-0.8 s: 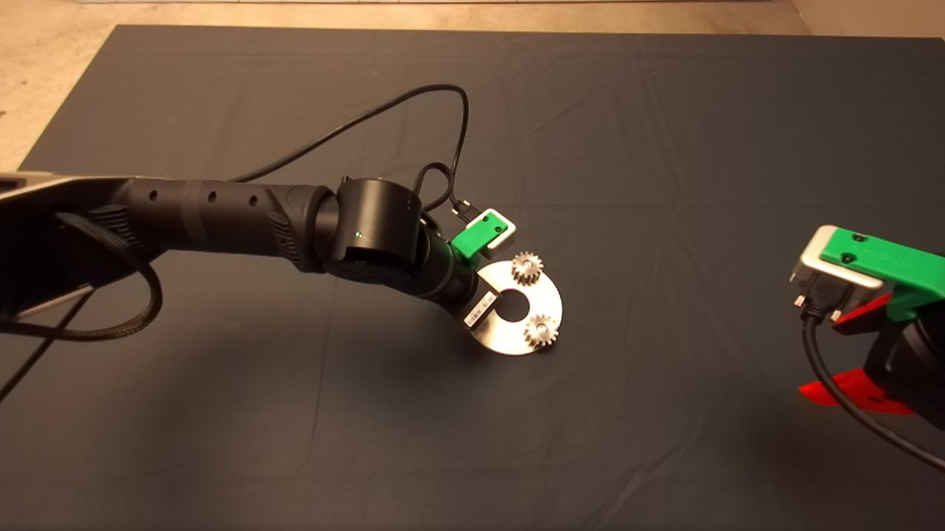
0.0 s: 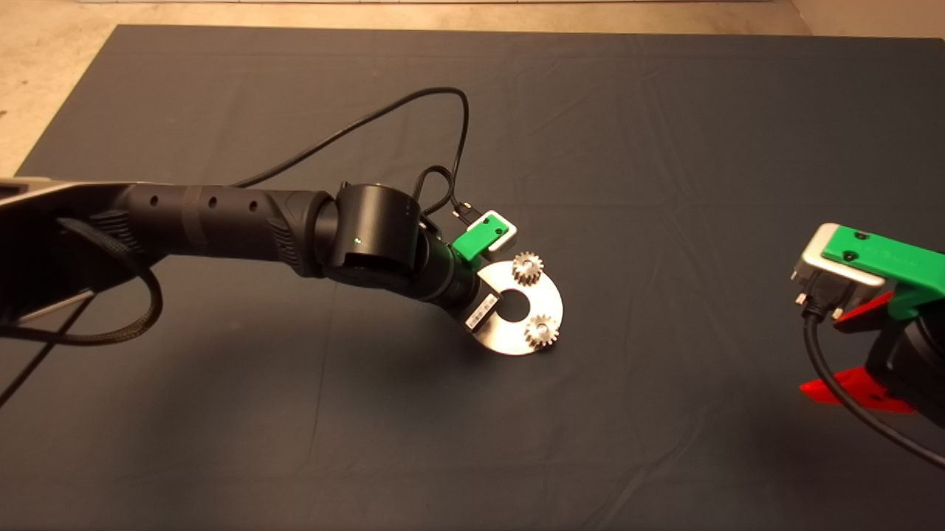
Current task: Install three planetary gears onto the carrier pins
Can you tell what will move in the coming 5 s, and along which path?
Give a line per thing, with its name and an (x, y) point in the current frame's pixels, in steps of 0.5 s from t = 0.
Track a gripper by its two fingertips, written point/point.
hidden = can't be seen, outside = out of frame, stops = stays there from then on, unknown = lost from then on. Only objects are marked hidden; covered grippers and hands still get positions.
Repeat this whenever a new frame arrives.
robot's left gripper: (473, 294)/(485, 304) (476, 303)/(488, 313) (476, 303)/(488, 313) (473, 301)/(489, 314) (470, 302)/(493, 321) (466, 299)/(496, 325) (439, 311)/(475, 344) (406, 332)/(446, 373) (394, 366)/(434, 413) (363, 417)/(408, 469) (330, 461)/(377, 520)
robot's right gripper: (813, 389)/(842, 335) (814, 387)/(843, 332) (814, 387)/(843, 333) (814, 387)/(843, 333) (814, 387)/(843, 333) (814, 387)/(843, 333) (813, 387)/(842, 333) (806, 424)/(831, 370) (773, 477)/(791, 419) outside/(697, 499) outside/(696, 520)

